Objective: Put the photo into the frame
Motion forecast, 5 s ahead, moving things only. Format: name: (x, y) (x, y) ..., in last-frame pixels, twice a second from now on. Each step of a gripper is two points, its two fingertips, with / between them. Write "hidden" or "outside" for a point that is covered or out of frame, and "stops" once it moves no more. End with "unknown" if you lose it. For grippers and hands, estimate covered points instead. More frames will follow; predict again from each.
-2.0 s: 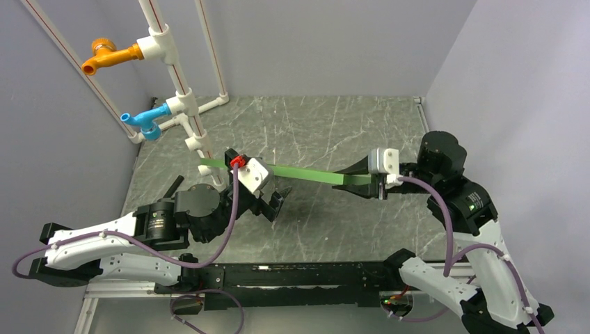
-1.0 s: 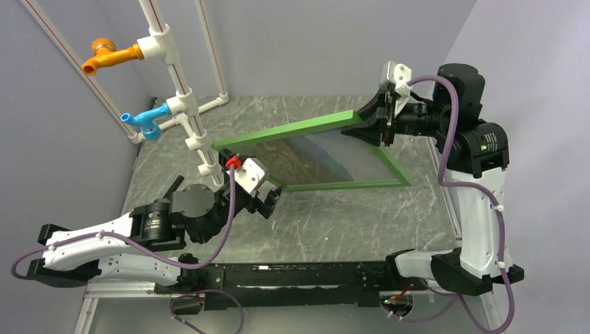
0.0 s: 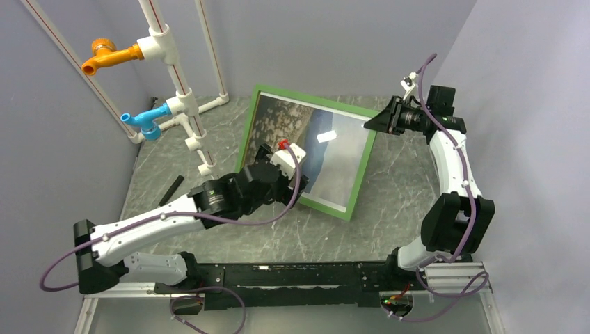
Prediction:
green picture frame with landscape photo: (306, 149) (304, 163) (306, 169) (307, 172) (307, 172) (307, 172) (310, 172) (318, 169) (323, 167) (322, 167) (316, 164)
robot's left gripper: (276, 164)/(301, 184) (275, 173)/(298, 188) (272, 179)/(296, 193) (271, 182)/(294, 195) (271, 189)/(293, 199) (269, 189)/(292, 198) (266, 189)/(289, 199) (256, 185)/(280, 192) (249, 179)/(273, 183) (255, 184)/(277, 186) (267, 212)/(289, 219)
robot's right gripper: (365, 125)/(368, 126) (366, 162)/(370, 165) (373, 167)/(382, 174) (370, 161)/(388, 173) (347, 185)/(367, 197) (347, 199)/(358, 204) (360, 196)/(362, 197) (377, 180)/(381, 180) (365, 181)/(389, 189) (355, 188)/(378, 198) (358, 160)/(380, 167)

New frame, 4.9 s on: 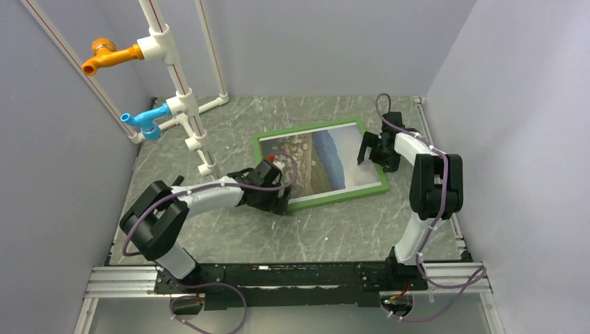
green picture frame with landscape photo: (317, 163) (311, 172) (307, 176) (307, 177) (304, 180) (302, 184) (306, 182) (313, 179) (307, 173) stops
robot's left gripper: (265, 207)/(286, 213) (285, 239)/(306, 252) (288, 231)/(309, 247) (284, 204)/(307, 214) (266, 203)/(290, 211) (259, 206)/(283, 212) (249, 213)/(273, 216) (254, 218)/(276, 220) (260, 221)/(281, 221) (254, 217)/(277, 223) (220, 198)/(245, 202)
robot's right gripper: (358, 163)/(380, 170) (345, 147)/(368, 153) (355, 148)/(379, 157) (346, 195)/(370, 206) (334, 202)/(346, 208) (343, 197)/(345, 198) (351, 179)/(370, 180) (343, 186)/(360, 193) (336, 172)/(353, 180) (337, 178)/(354, 185) (346, 174)/(366, 182)

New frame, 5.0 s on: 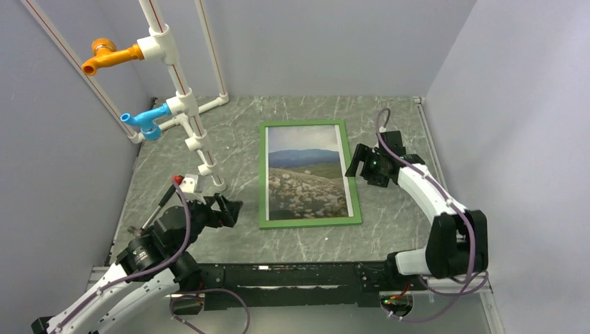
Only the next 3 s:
robot's left gripper: (216, 198)/(241, 201) (184, 200)/(213, 195) (192, 188)/(222, 191) (190, 180)/(218, 183) (187, 177)/(214, 180) (186, 171)/(212, 175) (189, 164)/(215, 169)
robot's right gripper: (347, 174)/(368, 182) (357, 174)/(380, 182) (362, 180)/(385, 186) (371, 179)/(395, 183) (380, 181)/(404, 186) (381, 174)/(405, 178) (382, 158)/(406, 162)

